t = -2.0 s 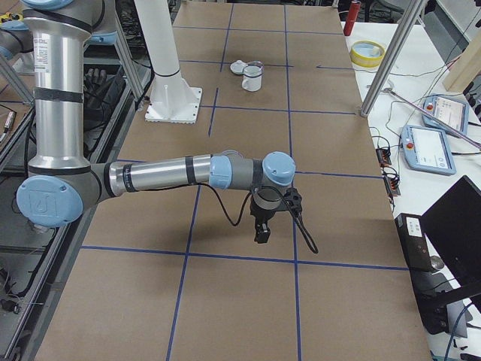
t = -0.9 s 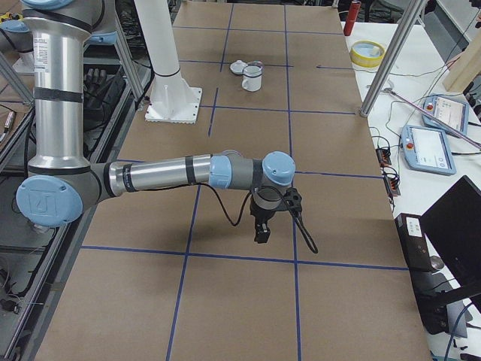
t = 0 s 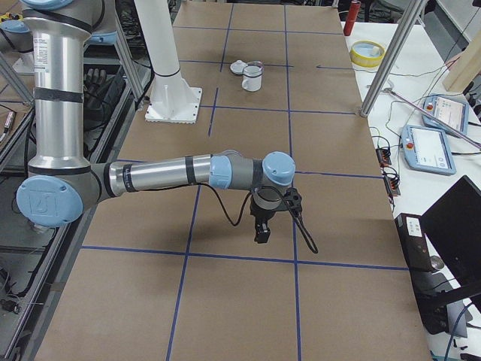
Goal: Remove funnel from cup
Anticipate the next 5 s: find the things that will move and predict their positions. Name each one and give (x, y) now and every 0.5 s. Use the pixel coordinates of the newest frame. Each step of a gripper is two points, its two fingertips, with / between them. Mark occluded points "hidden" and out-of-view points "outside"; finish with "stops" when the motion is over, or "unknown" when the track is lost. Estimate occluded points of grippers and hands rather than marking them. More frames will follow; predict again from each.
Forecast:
clear glass funnel: (255, 68) (255, 68) (255, 68) (255, 68) (255, 68) (255, 68) (255, 68) (256, 58) (257, 49) (277, 58) (297, 67)
robot's left gripper: outside/(273, 2) (269, 10)/(276, 12) (264, 34)/(277, 35) (262, 56)/(277, 58) (260, 67)/(274, 69) (256, 70)/(270, 72) (257, 73)/(265, 75) (260, 70)/(260, 70) (269, 53)/(269, 53) (292, 53)/(293, 53) (308, 66)/(309, 66)

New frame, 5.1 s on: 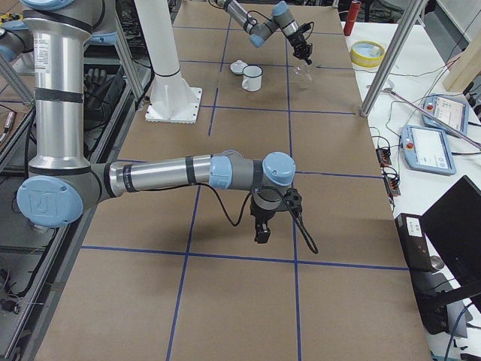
robot's left gripper: (310, 67)/(310, 67) (310, 66)/(311, 66) (308, 70)/(308, 69) (300, 70)/(306, 67) (282, 60)/(292, 61) (251, 58)/(259, 63) (238, 60)/(246, 67) (237, 62)/(245, 68) stops

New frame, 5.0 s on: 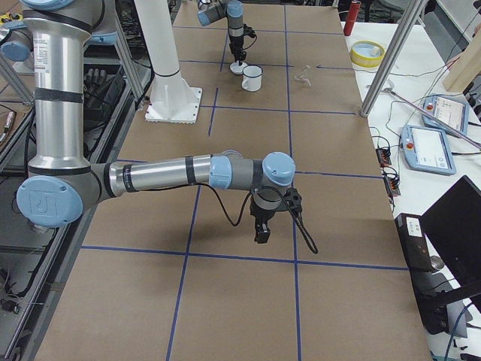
white cup lid: (239, 67) (243, 62) (247, 58) (250, 57) (251, 61) (251, 64) (252, 67) stops
robot's left gripper: (237, 65)/(241, 69) (242, 54)/(245, 56) (247, 45)/(250, 48) (250, 57)/(254, 60) (252, 62)/(256, 65) (252, 64)/(255, 67) stops

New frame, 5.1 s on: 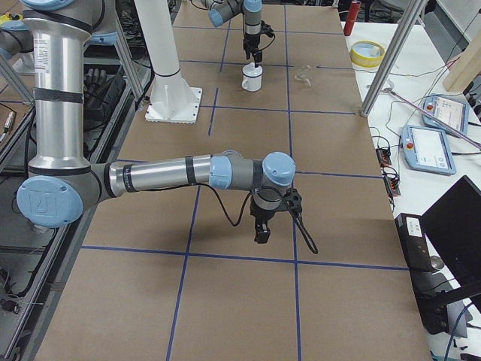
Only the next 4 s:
robot's left gripper: (249, 64)/(256, 70) (259, 49)/(265, 57) (274, 17)/(276, 25) outside outside outside stops

